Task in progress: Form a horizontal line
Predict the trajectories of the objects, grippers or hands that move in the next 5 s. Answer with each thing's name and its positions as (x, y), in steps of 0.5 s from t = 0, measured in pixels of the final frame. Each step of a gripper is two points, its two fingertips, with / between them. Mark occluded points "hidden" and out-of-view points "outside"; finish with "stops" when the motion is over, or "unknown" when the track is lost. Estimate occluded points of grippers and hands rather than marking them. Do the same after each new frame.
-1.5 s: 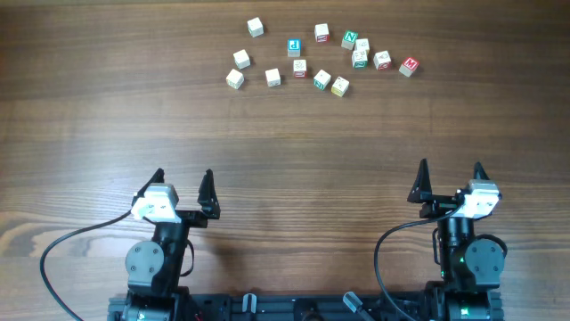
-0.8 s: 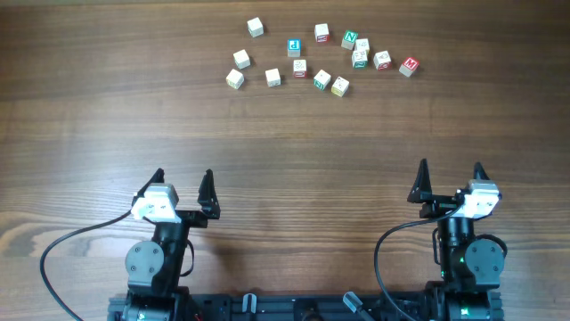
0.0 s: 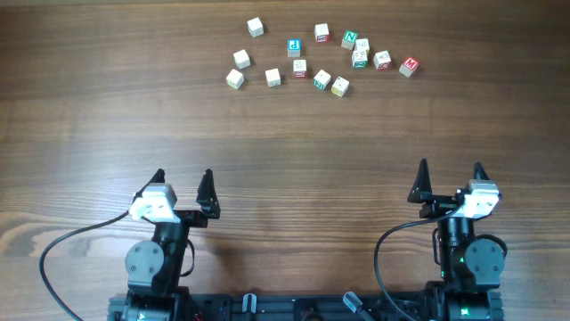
white block with yellowish side: (235, 79) (235, 79) (235, 79) (235, 79) (235, 79) (235, 79) (235, 79) hidden hidden hidden (229, 144)
robot's left gripper: (163, 170)/(208, 170) (165, 171)/(206, 169) (166, 163)/(208, 165) (171, 90)/(221, 96) (195, 24)/(239, 33) (209, 50)/(247, 57) (217, 65)/(252, 72) (221, 68)/(249, 74) (229, 75)/(243, 78) (217, 77)/(228, 79) (231, 146)/(242, 148)

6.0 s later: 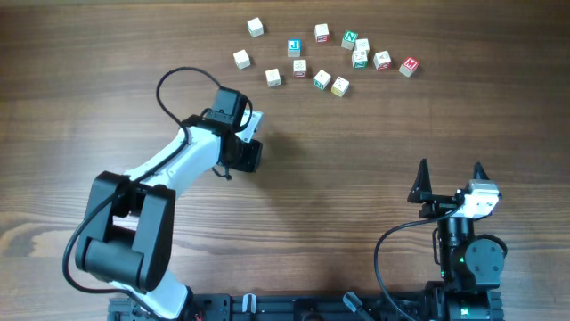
plain white block: (241, 59) (241, 59) (241, 59) (241, 59) (241, 59) hidden hidden hidden hidden hidden (212, 121)
robot's left gripper: (248, 160)/(256, 162) (244, 149)/(252, 149) (196, 146)/(204, 144) (175, 142)/(191, 143) (157, 130)/(195, 132) (166, 27)/(214, 35) (224, 46)/(261, 37) (227, 60)/(258, 48) (235, 58)/(248, 54) (229, 52)/(239, 49) (207, 119)/(217, 117)

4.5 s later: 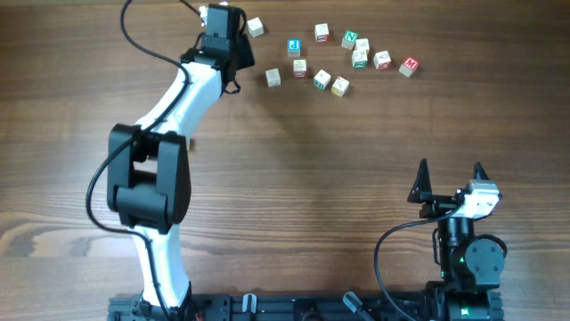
plain white block: hidden (212, 121) (214, 144) (203, 139) (199, 145) stops
robot's left gripper: (229, 52)/(239, 49) (207, 119)/(217, 117) (208, 142)/(216, 141) (194, 133)/(203, 131) (194, 146)/(203, 145) (193, 147)/(202, 145) (193, 147)/(202, 145) (194, 145)/(203, 144) (192, 144)/(201, 143) (193, 141)/(202, 139) (195, 141)/(210, 138)

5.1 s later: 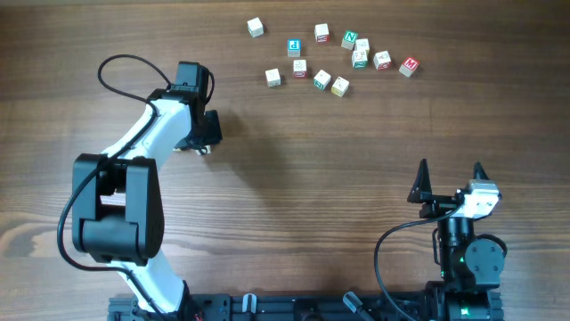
robot's left gripper: (195, 140)/(210, 137) (191, 116)/(210, 114) (205, 56)/(246, 49) (254, 5)/(296, 1) (266, 44)/(308, 44) (165, 44)/(219, 35) (123, 51)/(182, 36) (78, 65)/(140, 42) (81, 74)/(143, 51) (82, 79)/(144, 57) (84, 86)/(146, 64)
robot's right gripper: (424, 160)/(475, 162) (424, 160)/(475, 162) (424, 160)/(475, 162) (424, 160)/(475, 162) (425, 159)/(477, 161) (402, 166)/(418, 168) (394, 165)/(422, 159) (354, 133)/(395, 115) (291, 95)/(338, 79) (293, 38)/(343, 27) (271, 39)/(313, 33)

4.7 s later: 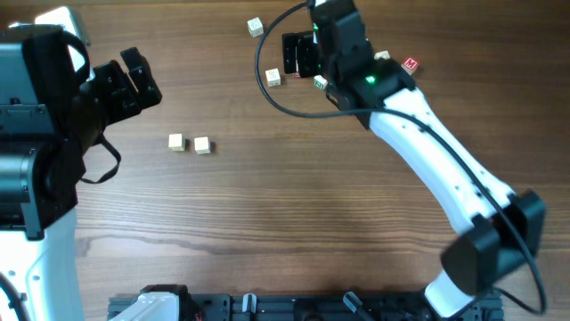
white block with red side: (300, 69) (300, 69) hidden hidden hidden (276, 103) (257, 117) (247, 131) (243, 136) stops
robot's left gripper: (84, 86)/(145, 64) (85, 87)/(146, 65) (94, 85)/(153, 64) (52, 99)/(107, 66) (27, 146)/(68, 104) (107, 135)/(107, 135) (131, 144)/(131, 144) (138, 133)/(138, 133) (153, 134)/(153, 134) stops
robot's right gripper: (288, 40)/(336, 32) (276, 55)/(311, 52) (284, 56)/(312, 58) (289, 65)/(308, 66) (302, 73)/(312, 73) (262, 107)/(273, 107) (255, 117)/(266, 118) (236, 132)/(249, 132) (225, 134)/(259, 134) (268, 114)/(279, 115) (254, 128)/(261, 128)

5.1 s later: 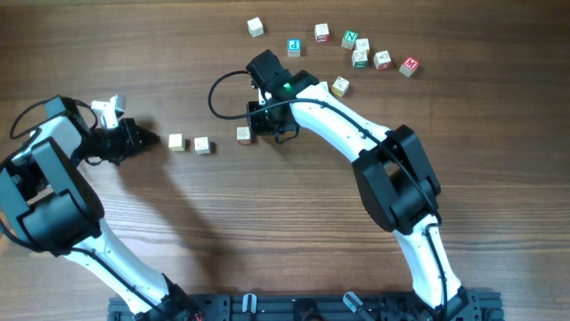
white block with red side: (243, 136) (235, 138) (228, 139) (228, 139) (228, 139) (227, 140) (227, 141) (224, 145) (219, 145) stops
robot's left gripper: (157, 137)/(157, 137) (158, 139)/(158, 139) (160, 138)/(160, 137) (161, 133)/(161, 133) (168, 131)/(168, 131) (168, 141)/(168, 140) (168, 141)/(168, 141) stops
robot's right gripper: (254, 129)/(261, 128) (246, 136)/(251, 135) (236, 144)/(242, 142) (236, 126)/(242, 124) (235, 128)/(241, 126) (232, 131)/(237, 129) (239, 129)/(241, 128) (235, 145)/(235, 145) (228, 145)/(229, 145) stops

